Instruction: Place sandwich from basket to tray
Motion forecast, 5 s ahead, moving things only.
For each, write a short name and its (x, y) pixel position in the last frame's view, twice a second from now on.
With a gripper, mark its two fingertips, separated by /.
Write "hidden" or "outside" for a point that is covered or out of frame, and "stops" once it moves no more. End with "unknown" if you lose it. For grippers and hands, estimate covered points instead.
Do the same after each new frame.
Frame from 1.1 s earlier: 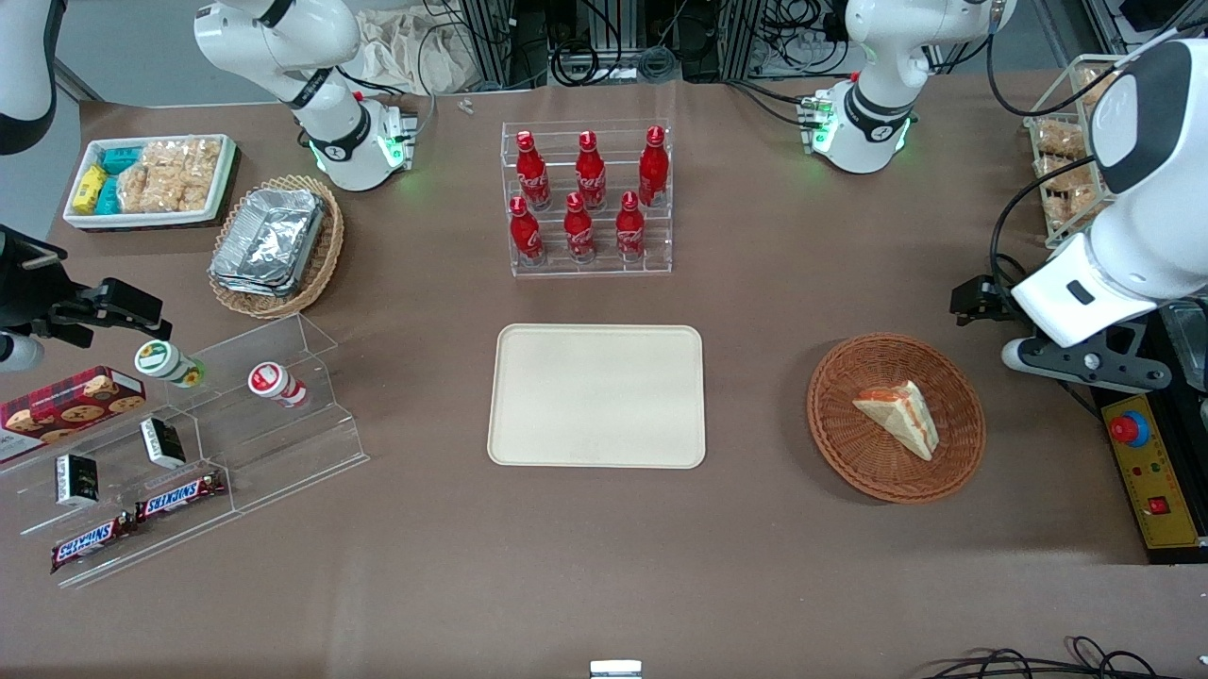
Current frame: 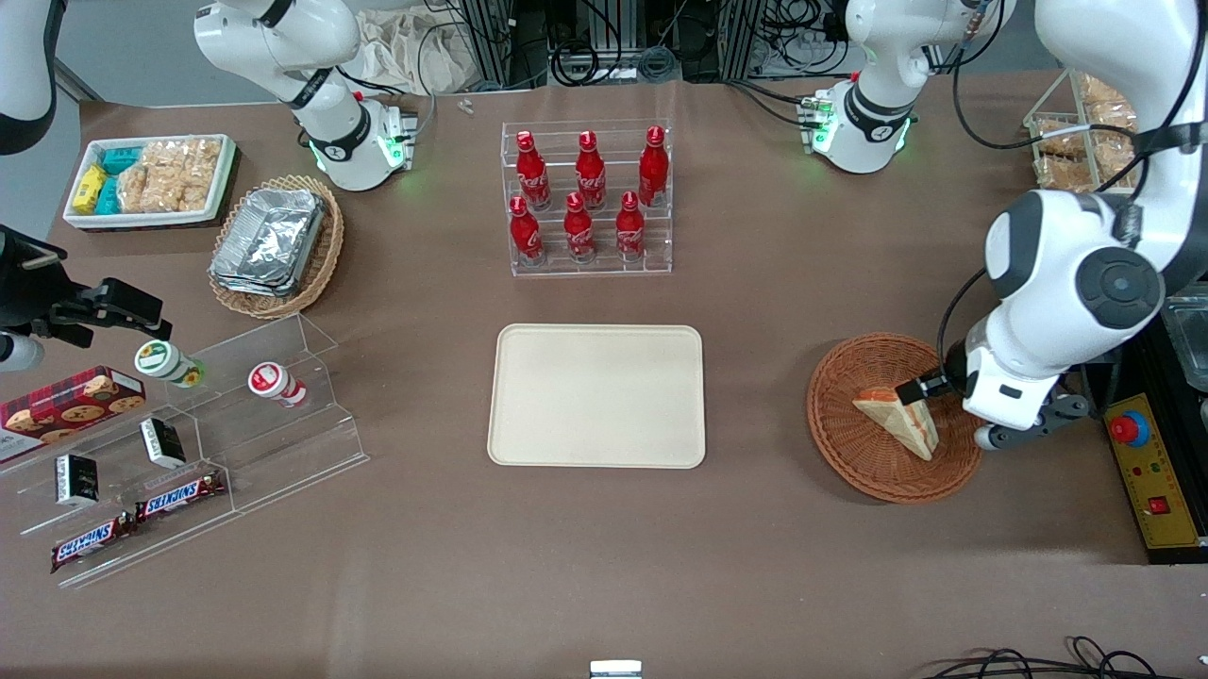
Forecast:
triangular wrapped sandwich: (900, 415) (900, 415) (900, 415) (900, 418) (907, 419) (946, 387) hidden hidden hidden hidden (666, 394)
gripper: (911, 404)/(965, 381) (894, 414)/(938, 384) (890, 421)/(930, 390) (891, 423)/(913, 404) (902, 426)/(915, 414) (965, 386)/(977, 379) (870, 336)/(885, 335) (714, 337)/(727, 339) (667, 375)/(678, 377) (665, 382)/(678, 384) (664, 393)/(712, 397)

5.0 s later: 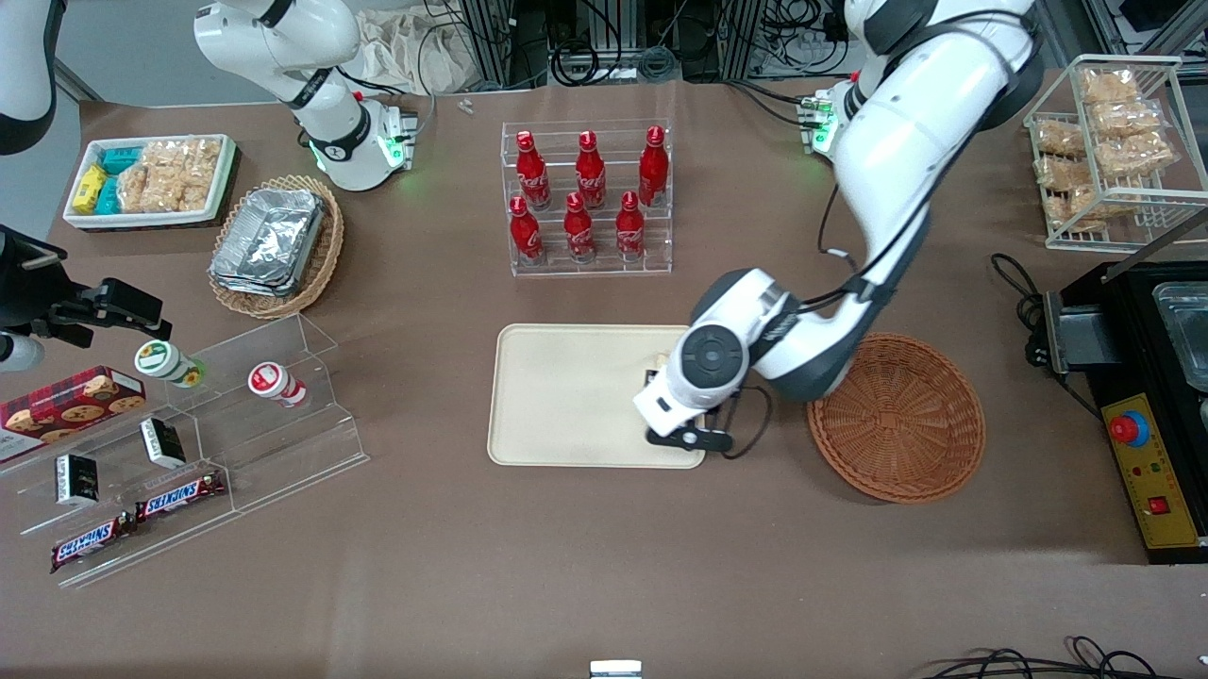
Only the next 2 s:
gripper: (664, 393)/(712, 397) (751, 393)/(812, 393) (833, 369)/(900, 373) (920, 337)/(989, 346) (945, 329)/(1016, 341)

